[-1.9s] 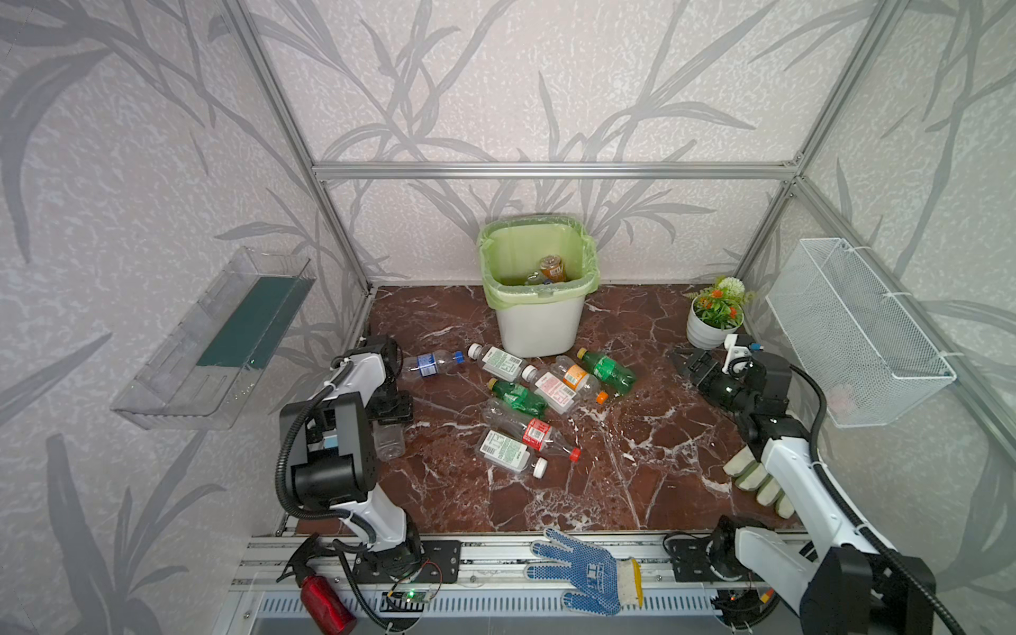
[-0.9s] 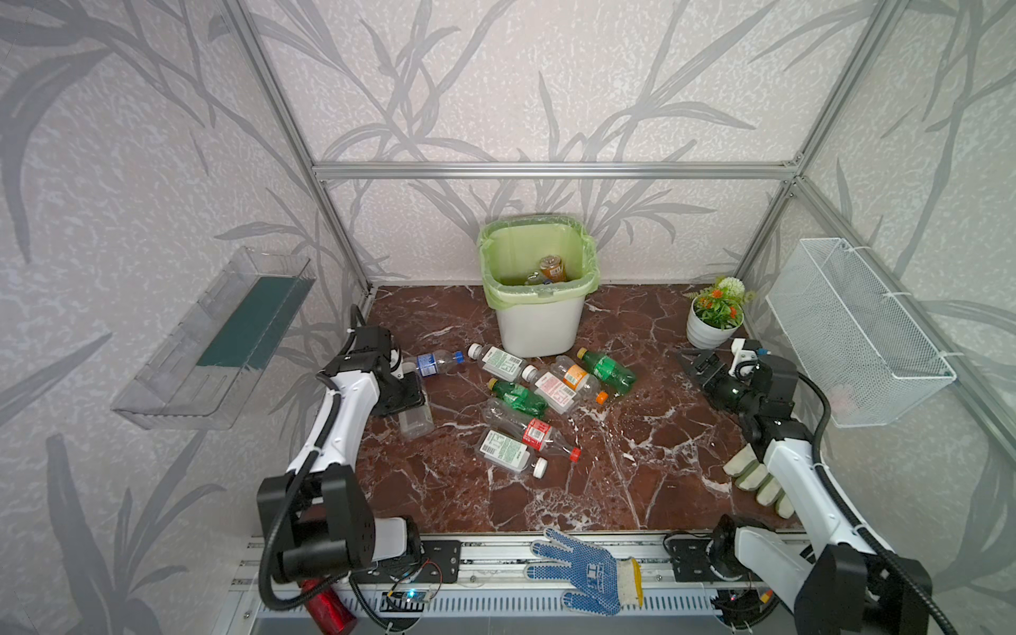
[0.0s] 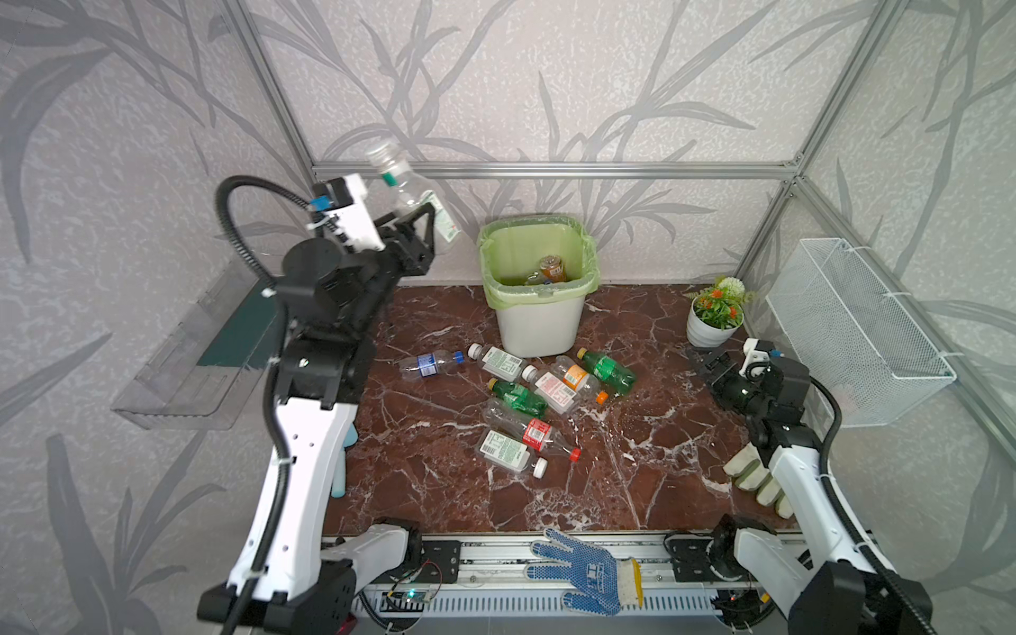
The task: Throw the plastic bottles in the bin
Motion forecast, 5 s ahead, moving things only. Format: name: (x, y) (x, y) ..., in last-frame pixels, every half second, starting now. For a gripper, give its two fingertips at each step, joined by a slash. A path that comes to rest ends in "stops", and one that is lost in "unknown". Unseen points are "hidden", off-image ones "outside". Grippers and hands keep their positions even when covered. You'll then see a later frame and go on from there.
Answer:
clear bottle with green and white label: (416, 195) (557, 249) (562, 267) stops
clear bottle with red label: (529, 430) (529, 430) (529, 430) (529, 430) (529, 430) (529, 430) (530, 430) (541, 429) (561, 441) (562, 444) (556, 428)
robot's left gripper: (411, 211)/(434, 208) (485, 245)/(532, 247) (436, 271)/(488, 272) (423, 349)/(469, 344) (409, 387)/(449, 371) (398, 395)/(435, 374) (398, 397)/(435, 376) (398, 399)/(435, 378) stops
robot's right gripper: (688, 349)/(703, 374) (689, 347)/(706, 371) (681, 352)/(700, 376) (639, 360)/(666, 376) (580, 394)/(610, 390) (532, 424)/(556, 404) (519, 438)/(539, 409) (541, 442)/(554, 420) (555, 452)/(570, 418) (550, 458)/(561, 430) (547, 439)/(557, 418)

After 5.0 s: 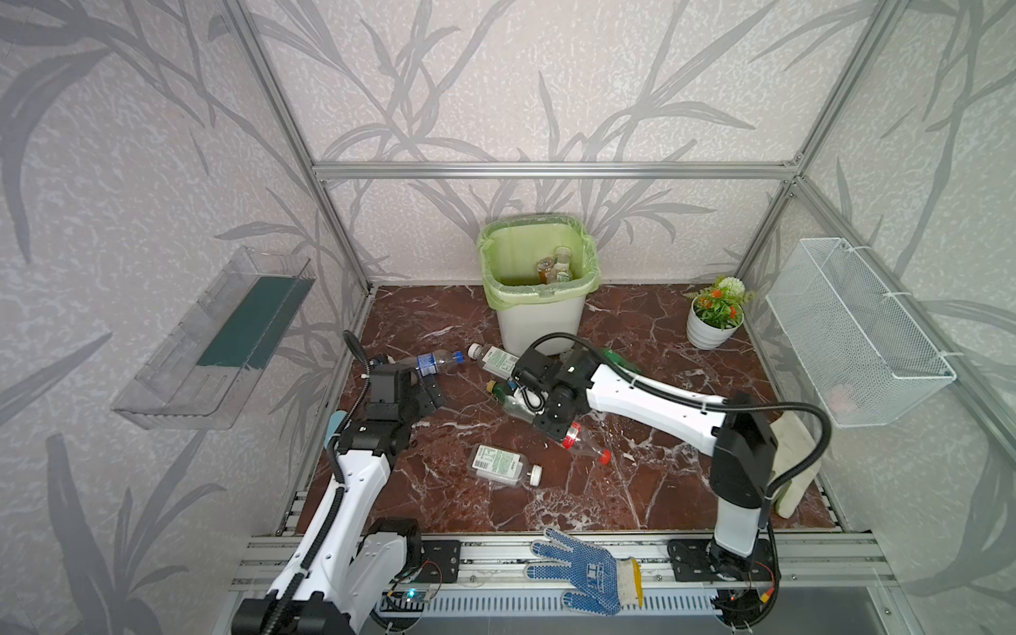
clear bottle with red label: (556, 427) (676, 227) (553, 232) (521, 281) stops
water bottle with blue label: (433, 364) (433, 364) (433, 364) (433, 364) (433, 364) (433, 364) (432, 365) (427, 347) (386, 230) (514, 197) (542, 238)
robot's left gripper: (397, 406)/(434, 384) (398, 407)/(435, 386) (400, 407)/(436, 385) (393, 398)/(432, 378) (388, 372)/(430, 359) (399, 356)/(436, 367) (416, 359)/(442, 374) (434, 361)/(442, 365) (381, 240)/(400, 240) (524, 225)/(551, 230) (481, 204)/(531, 213)
robot's right gripper: (546, 434)/(557, 413) (632, 249)/(666, 229) (518, 216)/(549, 204) (581, 191)/(630, 175) (628, 281)/(667, 281) (649, 348)/(682, 357) (653, 350)/(685, 360) (656, 349)/(687, 360) (658, 347)/(689, 357) stops

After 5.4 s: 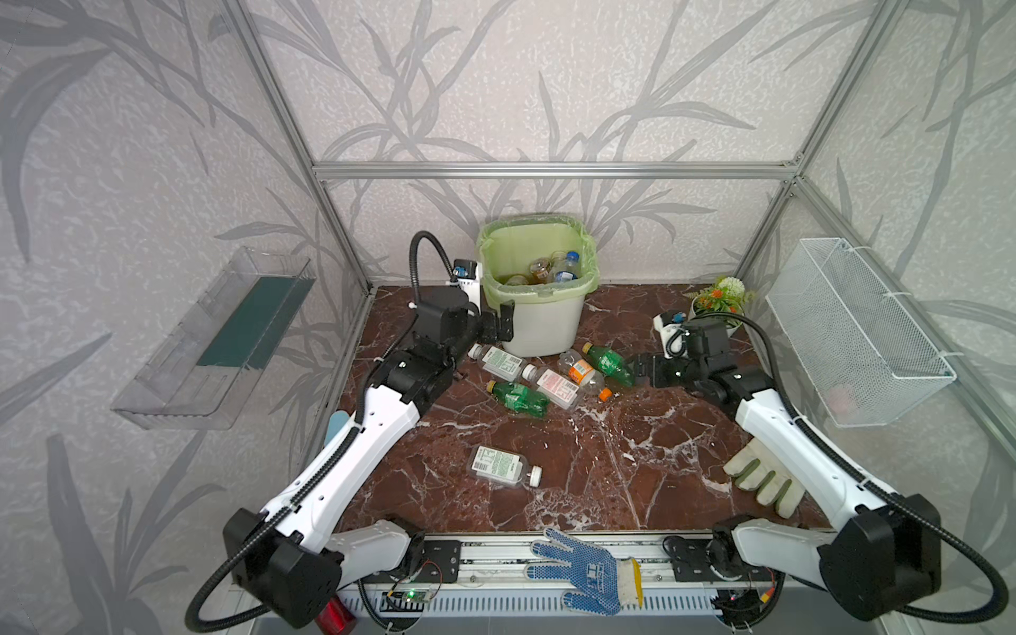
square bottle with pale green label: (505, 467) (505, 467) (505, 467) (506, 468) (503, 351) (549, 202) (538, 251) (532, 271) stops
robot's left gripper: (467, 297)/(512, 302) (389, 350)/(433, 337) (387, 368)/(429, 354) (386, 373)/(428, 358) (390, 376)/(431, 362) (408, 382)/(447, 369) (416, 381)/(457, 372) (445, 364)/(487, 370) (463, 372)/(502, 384) stops
robot's right gripper: (624, 364)/(660, 362) (519, 449)/(542, 411) (494, 486)/(508, 443) (497, 486)/(504, 456) (474, 392)/(488, 358) (578, 175)/(618, 151) (521, 254)/(557, 233) (591, 238)/(638, 218) (606, 353)/(640, 341) (597, 360)/(622, 347) (603, 368)/(622, 358)

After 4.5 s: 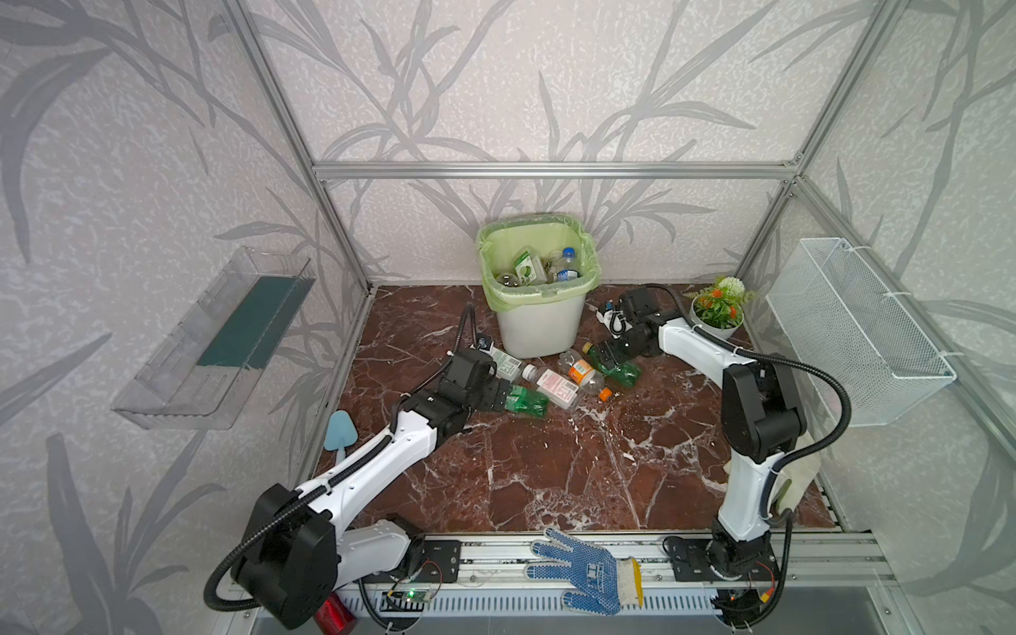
green bottle with yellow cap: (611, 365) (616, 364) (662, 281) (638, 179) (517, 264) stops
green bottle with yellow cap: (518, 400) (518, 400) (518, 400) (518, 400) (518, 400) (518, 400) (519, 402) (525, 408) (530, 415) stops
clear bottle with orange cap: (584, 375) (584, 375) (584, 375) (584, 375) (584, 375) (584, 375) (585, 375) (589, 374) (597, 366) (606, 357) (610, 354)
robot's left gripper: (462, 373)/(502, 384) (462, 376)/(501, 386) (458, 379)/(498, 388) (456, 379)/(496, 387) (456, 378)/(496, 386) (469, 378)/(507, 392) (512, 379)/(535, 410) (524, 399)/(536, 425) (535, 410)/(542, 422) (529, 400)/(549, 428) (526, 405)/(545, 436)
robot's right gripper: (597, 360)/(622, 347) (603, 368)/(622, 358) (615, 316)/(637, 310) (605, 184)/(629, 176) (539, 246)/(575, 229) (589, 253)/(630, 239) (625, 334)/(661, 330) (636, 348)/(671, 349) (634, 350)/(668, 351) (633, 351)/(667, 353) (622, 361)/(655, 360)

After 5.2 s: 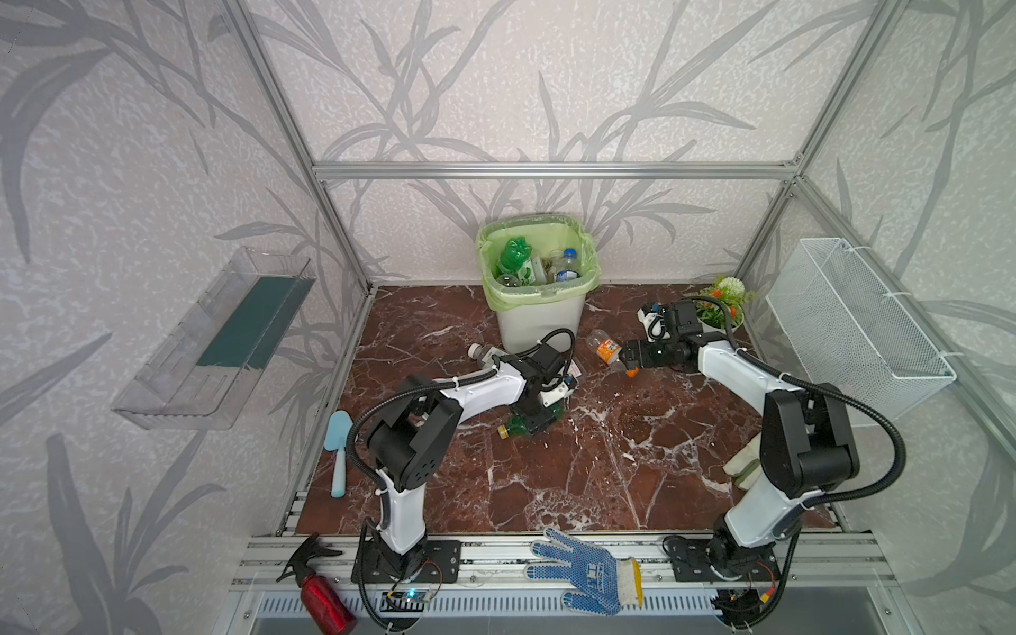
green bottle with yellow cap: (532, 421) (514, 364) (479, 232) (562, 219) hidden hidden hidden hidden hidden hidden hidden
clear bottle with orange cap: (611, 352) (608, 354) (608, 354) (612, 354) (614, 352) (613, 353) (616, 351) (652, 260) (555, 232) (543, 273) (543, 273)
robot's left gripper: (532, 409)/(545, 430) (533, 406)/(545, 421) (483, 240)/(510, 256) (543, 244)/(577, 258) (475, 222)/(528, 235) (440, 333)/(485, 336) (434, 359)/(478, 358) (434, 373)/(475, 369) (438, 377)/(478, 372) (439, 379)/(479, 374) (448, 379)/(488, 379)
robot's right gripper: (619, 356)/(652, 353) (620, 356)/(652, 354) (626, 339)/(660, 338) (626, 342)/(660, 341) (621, 333)/(655, 330) (592, 348)/(621, 336) (599, 354)/(614, 347) (650, 237)/(672, 233) (536, 227)/(566, 215) (572, 201)/(616, 187) (588, 301)/(628, 294)

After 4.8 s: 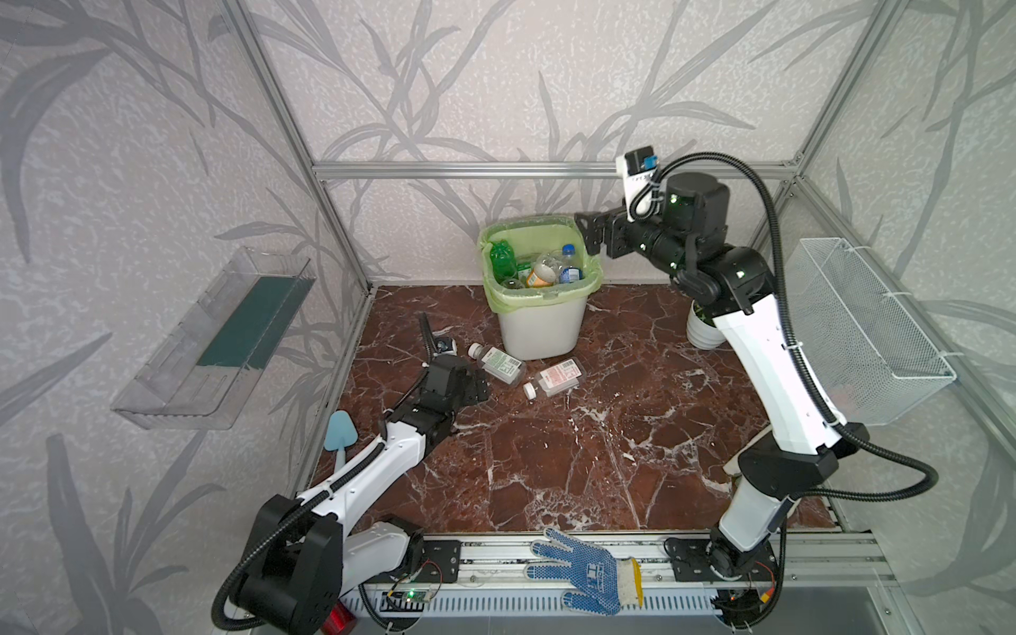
square bottle with pink label: (554, 379) (554, 379) (557, 378) (576, 385) (581, 392) (581, 393) (583, 395) (610, 362) (583, 254) (544, 235) (522, 262)
robot's left gripper: (439, 379)/(479, 374) (496, 372)/(532, 388) (539, 363)/(566, 386) (561, 387)/(586, 404) (558, 387)/(592, 404) (486, 400)/(525, 404) (448, 404)/(488, 397) (443, 409)/(482, 400) (452, 394)/(489, 382) (454, 395)/(490, 382) (455, 384)/(491, 371)
robot's right gripper: (577, 216)/(622, 202) (636, 322)/(676, 327) (658, 375)/(693, 388) (654, 387)/(685, 405) (614, 391)/(648, 403) (570, 395)/(605, 389) (569, 397)/(593, 387) (596, 360)/(620, 353) (646, 190)/(676, 188) (514, 259)/(543, 247) (573, 202)/(618, 188)

